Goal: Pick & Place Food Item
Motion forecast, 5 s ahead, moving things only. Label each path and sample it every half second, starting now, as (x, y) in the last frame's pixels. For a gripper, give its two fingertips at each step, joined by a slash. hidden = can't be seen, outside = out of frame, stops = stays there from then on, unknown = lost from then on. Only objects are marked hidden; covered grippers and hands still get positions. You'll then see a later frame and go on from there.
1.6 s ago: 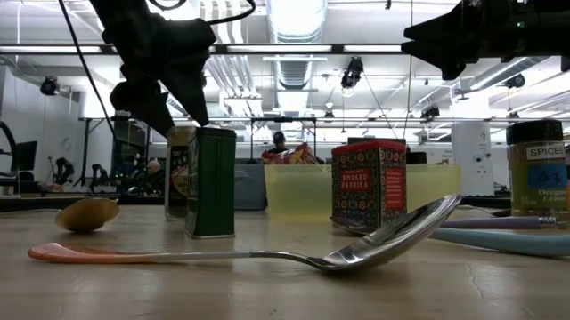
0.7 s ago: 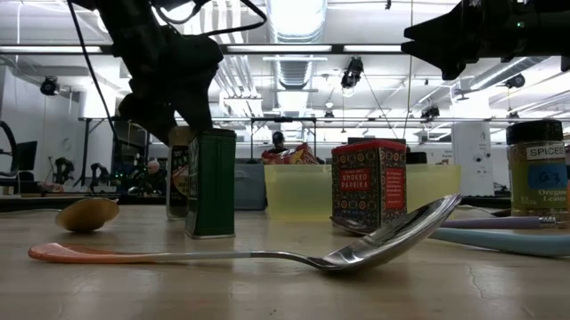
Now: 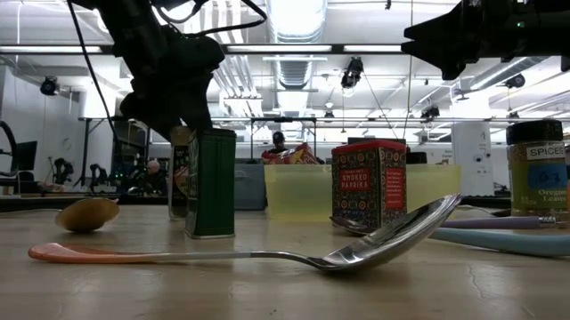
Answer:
spice bottle with tan cap: (185, 173) (185, 173) (190, 167) (213, 135) (228, 138) (243, 142) (258, 145) (253, 161) (251, 174) (251, 179) (251, 180)
robot's left gripper: (191, 152)/(209, 144) (190, 152)/(210, 144) (192, 150)/(211, 142) (208, 114)/(229, 104) (229, 86)/(248, 80) (233, 113)/(251, 108) (250, 134)/(268, 130) (246, 151)/(264, 147) (245, 165)/(263, 162) stops

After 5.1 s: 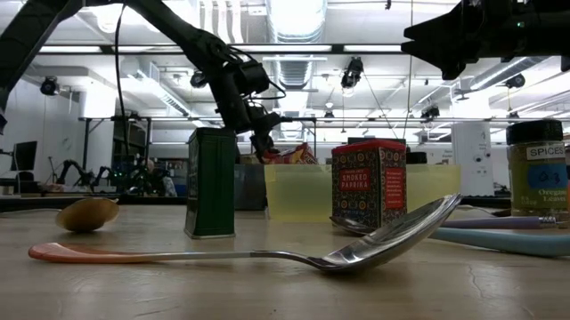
robot's left gripper: (242, 168)/(266, 164) (243, 165)/(266, 160) (240, 147)/(264, 141) (238, 106)/(259, 103) (232, 91)/(242, 88) (235, 58)/(218, 40) (227, 75)/(196, 54) (218, 57)/(151, 32) (241, 80)/(162, 69) (253, 127)/(176, 126) (243, 166)/(180, 167)

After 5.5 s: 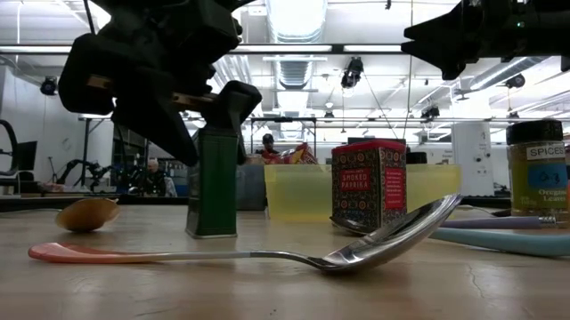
green spice tin: (213, 183) (217, 181) (221, 179) (237, 132) (240, 88) (224, 114) (210, 132) (208, 145) (207, 155) (206, 164) (205, 171)
robot's left gripper: (241, 164)/(194, 164) (230, 165)/(206, 165) (231, 164)/(208, 164) (247, 121)/(234, 117) (241, 73)/(242, 66) (219, 108)/(227, 104) (202, 124)/(213, 120) (200, 140)/(212, 137) (205, 143)/(217, 140) (206, 153)/(219, 152) (203, 165)/(217, 165)

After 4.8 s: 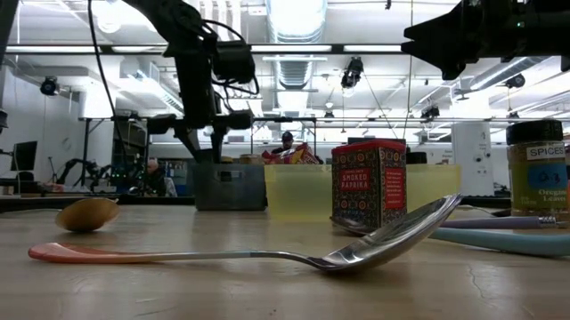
green spice tin: (205, 169) (206, 176) (207, 183) stops
robot's left gripper: (202, 165)/(216, 164) (205, 171)/(219, 170) (204, 175)/(219, 174) (200, 175)/(225, 173) (205, 165)/(230, 161) (214, 134)/(238, 126) (253, 92)/(261, 83) (286, 28)/(253, 23) (337, 52)/(312, 51) (369, 75)/(330, 73) (374, 112)/(334, 110)
robot's right gripper: (403, 35)/(400, 47) (403, 34)/(400, 47) (403, 34)/(400, 47) (403, 35)/(400, 47) (403, 34)/(400, 47) (403, 34)/(400, 47) (403, 34)/(400, 47) (403, 34)/(400, 47) (401, 42)/(398, 54) (399, 53)/(396, 64) (398, 55)/(396, 66)

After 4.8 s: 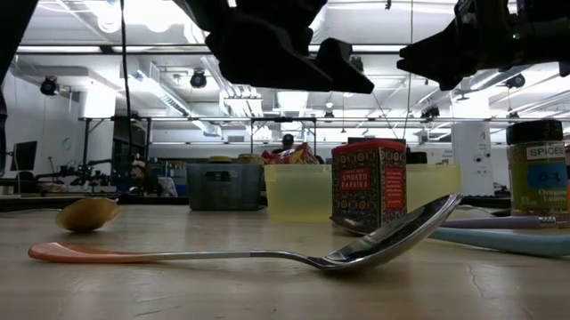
red smoked paprika tin: (369, 186) (369, 186) (369, 186) (368, 186) (366, 185) (365, 185) (365, 184) (365, 184) (366, 176) (366, 158) (353, 115)
robot's left gripper: (370, 89)/(329, 87) (378, 131)/(339, 131) (376, 170)/(338, 173) (378, 169)/(343, 172) (371, 169)/(352, 170) (371, 169)/(352, 170) (371, 169)/(352, 170) (371, 168)/(353, 169) (372, 168)/(353, 168) (373, 147)/(357, 142) (356, 106)/(349, 97)

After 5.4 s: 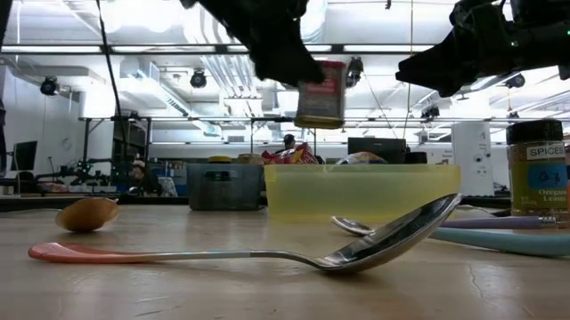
red smoked paprika tin: (321, 94) (285, 102) (248, 109) (242, 141) (237, 158) (234, 171) (234, 177) (234, 181) stops
robot's left gripper: (316, 89)/(321, 81) (260, 85)/(274, 83) (241, 101)/(257, 100) (234, 135)/(251, 133) (228, 148)/(245, 147) (224, 159)/(244, 157) (224, 160)/(247, 158) (223, 158)/(250, 155) (226, 112)/(247, 102) (188, 93)/(196, 76) (169, 97)/(170, 78)

